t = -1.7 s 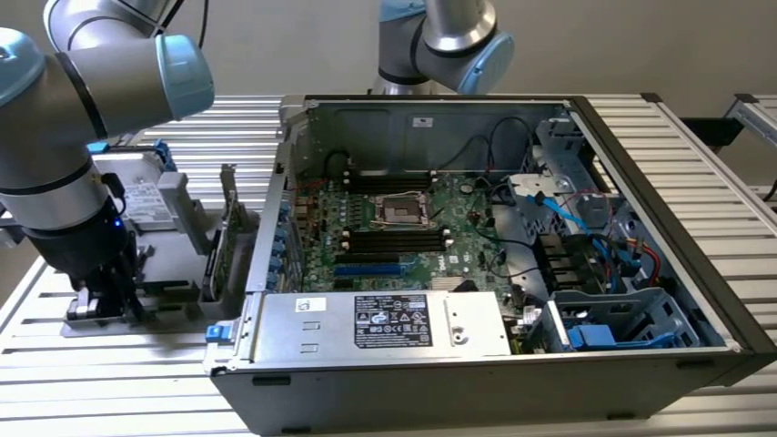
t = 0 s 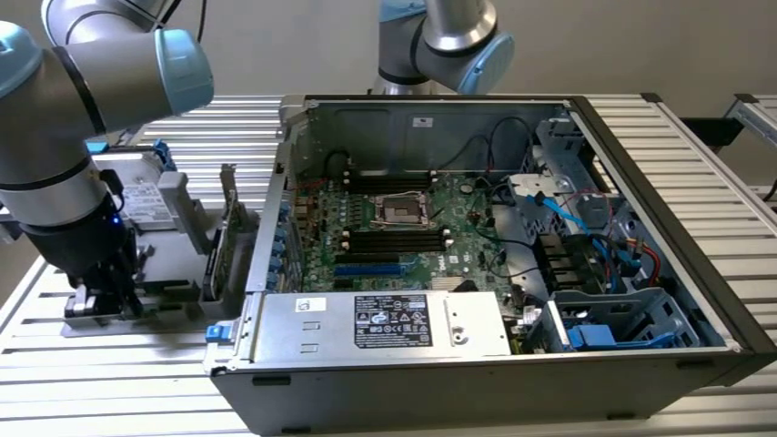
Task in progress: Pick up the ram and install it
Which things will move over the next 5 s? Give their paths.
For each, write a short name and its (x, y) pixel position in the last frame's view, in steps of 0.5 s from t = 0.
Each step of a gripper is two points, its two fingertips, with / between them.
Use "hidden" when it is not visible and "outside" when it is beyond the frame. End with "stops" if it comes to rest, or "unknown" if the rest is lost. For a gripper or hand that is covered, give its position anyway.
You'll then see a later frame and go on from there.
green RAM stick: (131, 312) (129, 310) (127, 307) (125, 305) (123, 303) (121, 300) (119, 298) (117, 297) (115, 294) (110, 292) (104, 289)
gripper: (131, 312)/(130, 316) (130, 311)/(129, 314) (129, 310)/(128, 313) (128, 308)/(126, 312) (125, 305)/(123, 308) (122, 301)/(120, 305) (121, 300)/(119, 304) (119, 299)/(118, 302) (117, 296)/(115, 299) (113, 291)/(111, 295) (109, 286)/(107, 289)

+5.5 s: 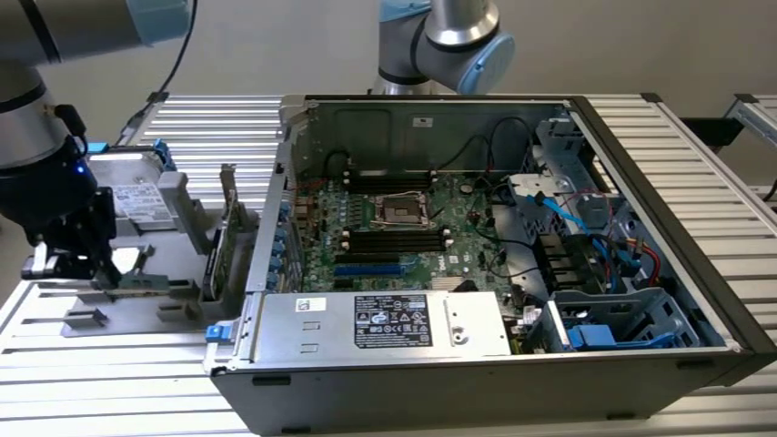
green RAM stick: (102, 285) (99, 280) (93, 271) (86, 259) (79, 247) (78, 236) (84, 225) (92, 217) (102, 209) (112, 201) (124, 194)
gripper: (109, 282)/(107, 286) (108, 277)/(106, 281) (104, 271)/(102, 274) (96, 260)/(94, 264) (87, 246)/(84, 250) (88, 236)/(86, 239) (95, 226)/(93, 230) (104, 218)/(101, 221) (114, 210)/(112, 214) (124, 202)/(122, 206) (135, 194)/(133, 198)

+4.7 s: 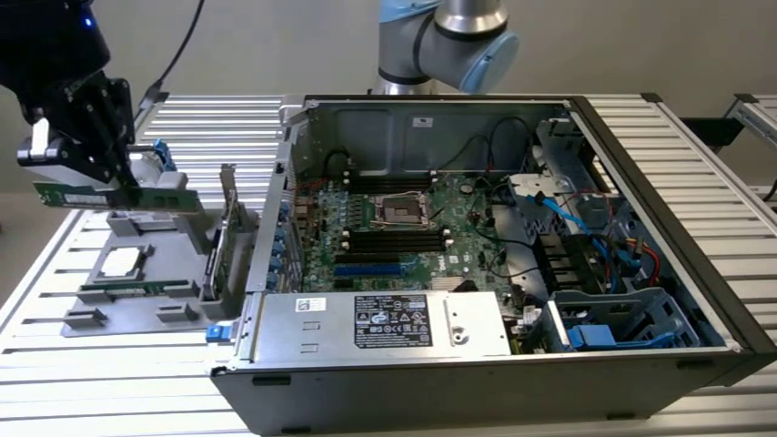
green RAM stick: (117, 198) (129, 191) (141, 183) (156, 178) (172, 173) (187, 168) (203, 162) (224, 158) (249, 155) (274, 153) (297, 150)
gripper: (129, 199)/(127, 203) (140, 191)/(138, 195) (152, 184)/(150, 188) (163, 177)/(162, 181) (176, 170)/(174, 173) (191, 165)/(190, 169) (211, 163)/(210, 167) (233, 160)/(232, 164) (257, 157)/(256, 161) (281, 154)/(280, 158) (304, 152)/(304, 155)

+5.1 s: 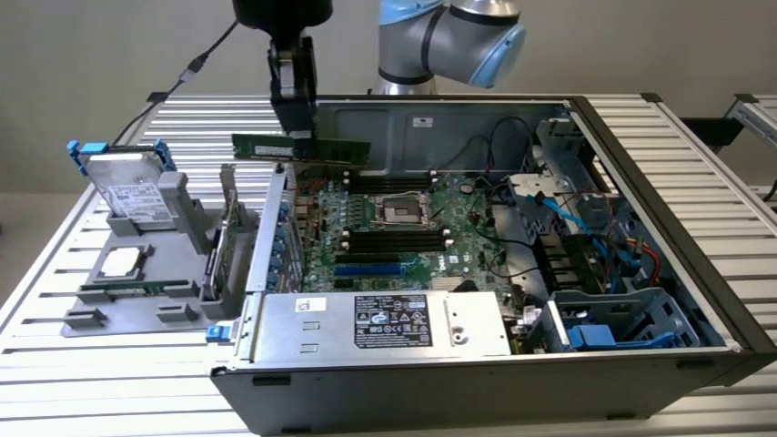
green RAM stick: (301, 149) (325, 148) (347, 146) (367, 144) (385, 144) (402, 143) (411, 142) stops
gripper: (308, 151)/(308, 154) (330, 150)/(330, 152) (352, 148)/(352, 151) (371, 146)/(372, 149) (390, 145)/(391, 148) (409, 145)/(410, 148) (416, 144)/(417, 147) (419, 144)/(420, 146) (417, 146)/(418, 148) stops

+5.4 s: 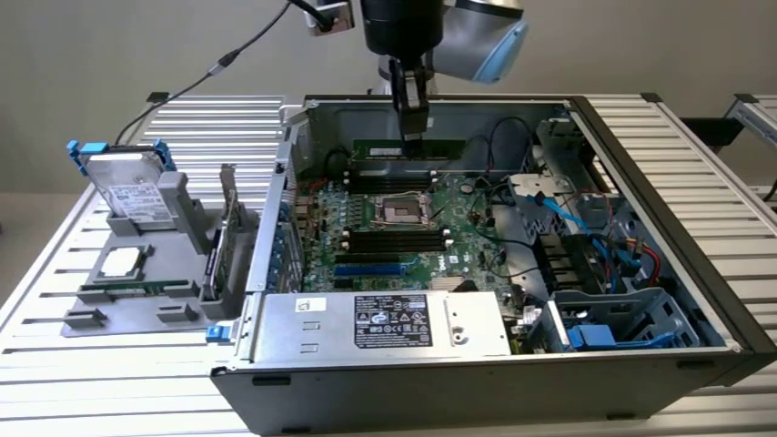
green RAM stick: (409, 149) (409, 150) (408, 151) (408, 151) (406, 153) (402, 157) (395, 161) (392, 168) (390, 174) (390, 180) (391, 185)
gripper: (411, 151)/(412, 153) (411, 152)/(412, 154) (411, 152)/(412, 154) (411, 152)/(412, 154) (411, 153)/(411, 156) (405, 158)/(405, 161) (397, 163)/(398, 165) (393, 168)/(394, 171) (393, 173)/(393, 176) (393, 180)/(393, 182) (394, 186)/(394, 189)

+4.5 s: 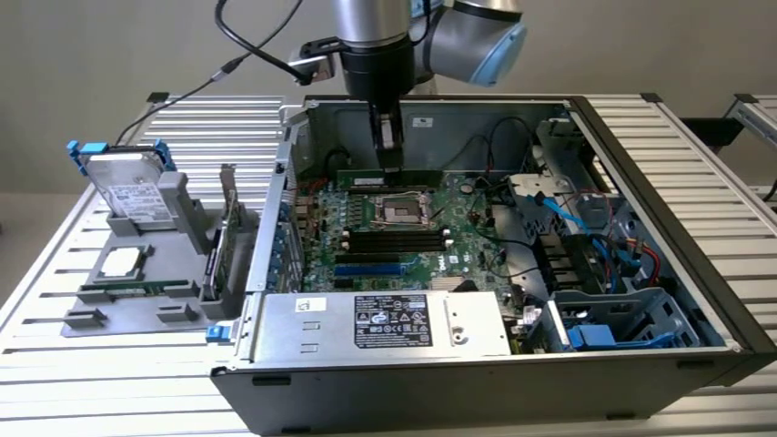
green RAM stick: (390, 180) (391, 185) (395, 191) (396, 192) (396, 194) (397, 200) (398, 206) (399, 212) (399, 217) (399, 222) (398, 226)
gripper: (393, 180)/(393, 182) (394, 186)/(394, 189) (398, 192)/(398, 195) (398, 192)/(399, 195) (398, 195)/(399, 198) (398, 201)/(399, 204) (399, 208)/(399, 210) (402, 212)/(402, 215) (402, 217)/(402, 220) (402, 222)/(402, 225) (402, 224)/(402, 227)

